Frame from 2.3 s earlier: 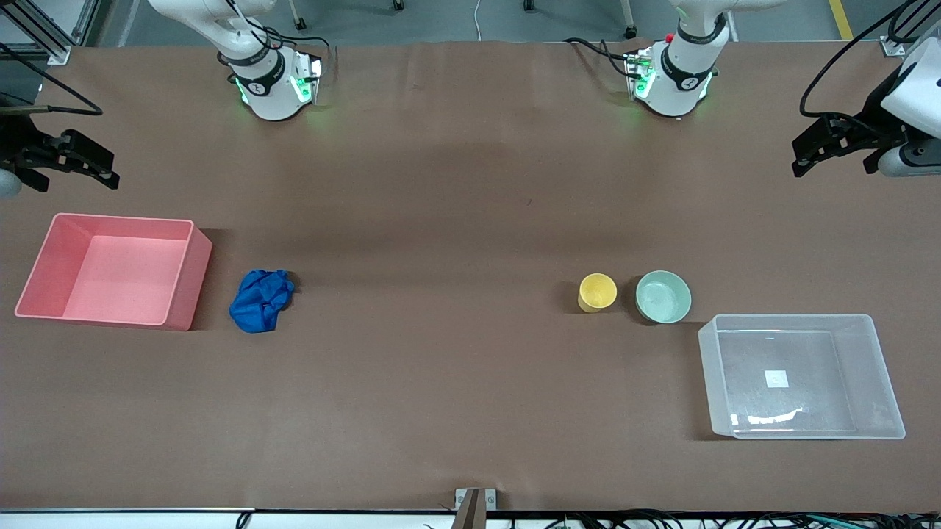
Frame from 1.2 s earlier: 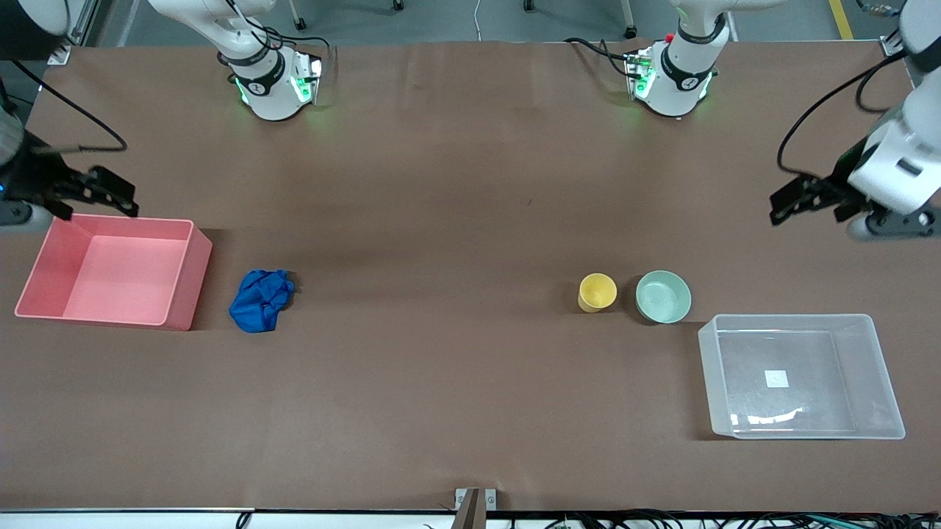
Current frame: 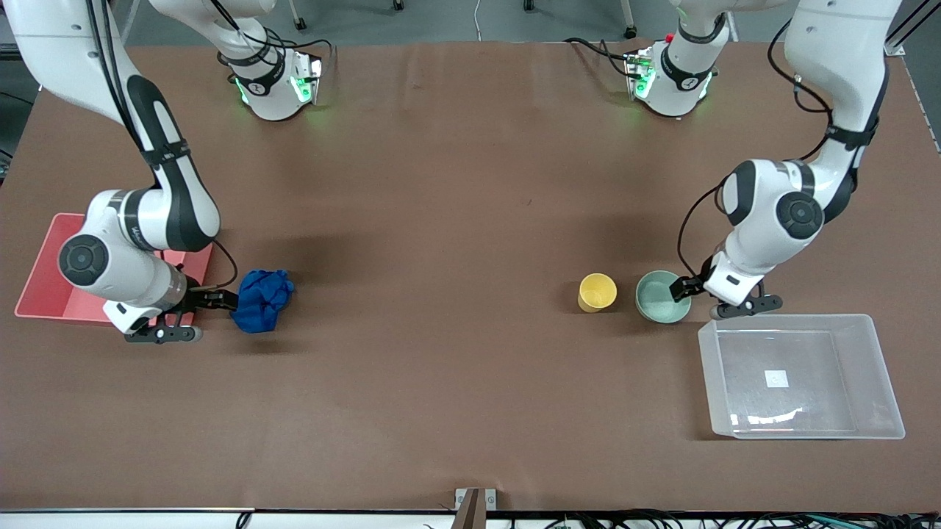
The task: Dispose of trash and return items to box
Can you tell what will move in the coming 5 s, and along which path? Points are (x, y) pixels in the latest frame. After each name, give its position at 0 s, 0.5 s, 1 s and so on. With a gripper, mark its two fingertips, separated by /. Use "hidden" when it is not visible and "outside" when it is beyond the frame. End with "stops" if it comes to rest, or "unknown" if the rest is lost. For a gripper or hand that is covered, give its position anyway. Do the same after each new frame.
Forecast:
crumpled blue cloth: (262, 300) (262, 300) (262, 300) (262, 300) (257, 301) (220, 298) (161, 282) (133, 274) (131, 282) (138, 294) (137, 295)
green bowl: (663, 297) (663, 297) (687, 314) (733, 337) (760, 353) (763, 354) (756, 351) stops
robot's left gripper: (676, 299)/(708, 293) (674, 299)/(690, 296) (695, 311)/(696, 311) (761, 336)/(762, 336) (807, 365)/(808, 365) (791, 360)/(792, 360) (777, 358)/(783, 359) (774, 356)/(813, 361) (680, 317)/(724, 312) (602, 301)/(641, 291) (599, 291)/(624, 284)
robot's right gripper: (194, 308)/(232, 307) (214, 308)/(246, 311) (229, 308)/(252, 311) (241, 308)/(244, 308) (238, 307)/(240, 307) (196, 301)/(199, 302) (136, 277)/(138, 277) (89, 267)/(91, 267) (102, 275)/(107, 275) (49, 291)/(86, 292) (4, 258)/(64, 255)

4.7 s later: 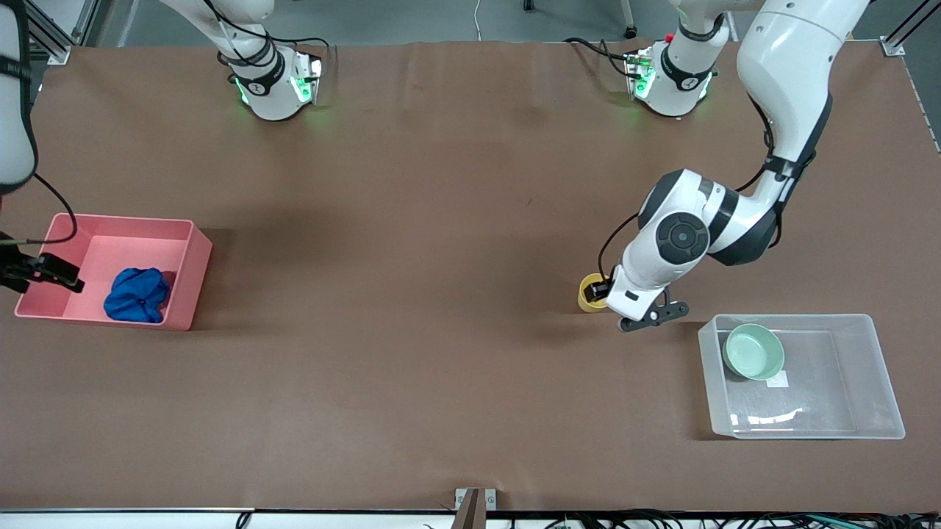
yellow cup: (597, 292) (597, 292) (639, 318) (715, 336) (772, 343) (770, 348) (764, 351) stops
robot's left gripper: (595, 297)/(630, 287) (603, 289)/(619, 285) (631, 310)/(632, 309) (741, 336)/(743, 336) (806, 342)/(807, 342) (786, 349)/(787, 349) (781, 353)/(783, 353) (781, 360)/(806, 361) (822, 334)/(879, 336) (840, 254)/(907, 255) (815, 199)/(883, 202)
robot's right gripper: (30, 289)/(80, 289) outside/(55, 237) outside/(55, 193) (14, 190)/(81, 187) (6, 200)/(75, 197) (15, 210)/(83, 207) stops

